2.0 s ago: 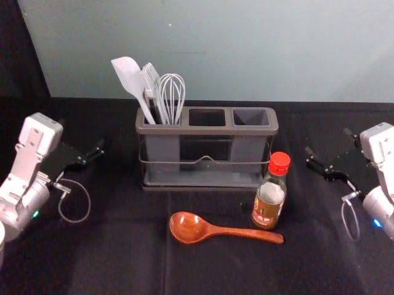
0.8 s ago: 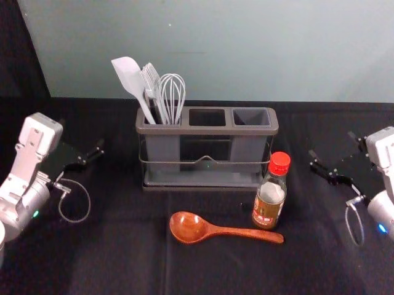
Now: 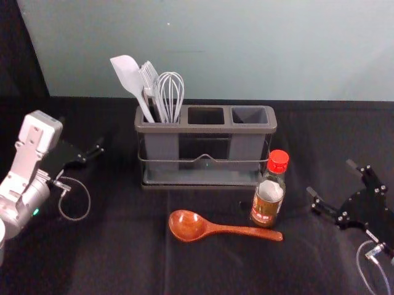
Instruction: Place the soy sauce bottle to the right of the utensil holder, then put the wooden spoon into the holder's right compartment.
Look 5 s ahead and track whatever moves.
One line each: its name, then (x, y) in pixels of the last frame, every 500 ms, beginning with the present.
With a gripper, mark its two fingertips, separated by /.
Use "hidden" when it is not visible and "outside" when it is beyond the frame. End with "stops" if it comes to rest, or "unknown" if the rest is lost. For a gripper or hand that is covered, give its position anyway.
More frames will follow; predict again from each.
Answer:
soy sauce bottle with red cap: (271, 193) (271, 193) (271, 193) (271, 193) (271, 193) (272, 193) (274, 192) (294, 181) (304, 161) (300, 152) (295, 147)
robot's right gripper: (309, 193)/(346, 166) (296, 198)/(331, 171) (281, 200)/(315, 172) (268, 190)/(301, 163) (257, 182)/(291, 157) (254, 172)/(281, 152) (264, 167)/(277, 157) (285, 157)/(299, 148) (299, 134)/(313, 127) (291, 126)/(304, 119) (288, 120)/(301, 114)

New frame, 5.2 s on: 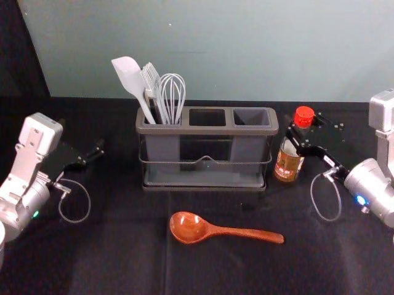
robot's right gripper: (286, 119)/(300, 112) (283, 122)/(298, 115) (283, 131)/(314, 115) (292, 157)/(327, 136) (279, 193)/(310, 166) (256, 224)/(279, 189) (241, 239)/(258, 202) (237, 253)/(247, 212) (233, 256)/(239, 214) (231, 243)/(237, 204) (229, 243)/(235, 204)

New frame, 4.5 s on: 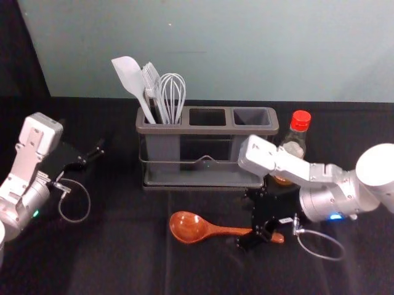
wooden spoon: (222, 230) (222, 230) (222, 230) (222, 230) (222, 229) (222, 229) (222, 226) (222, 212) (228, 183) (244, 140) (255, 104)
robot's right gripper: (231, 243)/(237, 204) (229, 243)/(235, 204) (227, 251)/(233, 212) (223, 253)/(229, 217) (224, 243)/(228, 222) (226, 234)/(227, 229) (226, 233)/(227, 227) (226, 220)/(227, 214) (232, 193)/(234, 187) (250, 152)/(254, 147) (260, 105)/(264, 101)

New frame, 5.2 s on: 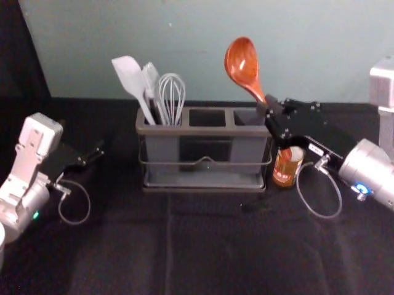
wooden spoon: (257, 95) (258, 90) (259, 86) (260, 64) (249, 47) (244, 43) (243, 52) (247, 63) (249, 81) (245, 112) (243, 124)
robot's right gripper: (260, 105)/(265, 101) (260, 109)/(264, 105) (261, 104)/(266, 100) (262, 73)/(267, 70) (248, 59)/(254, 57) (242, 56)/(248, 55) (241, 63)/(247, 62) (246, 74)/(252, 72) (250, 81)/(255, 80) (244, 79)/(264, 74) (273, 87)/(310, 77)

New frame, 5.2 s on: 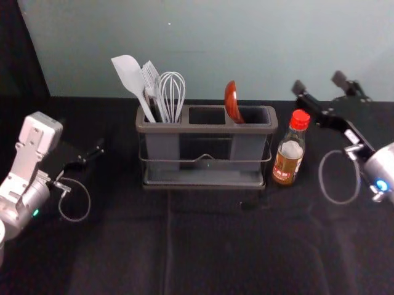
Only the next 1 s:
robot's right gripper: (297, 87)/(335, 77) (338, 86)/(379, 83) (330, 108)/(370, 102)

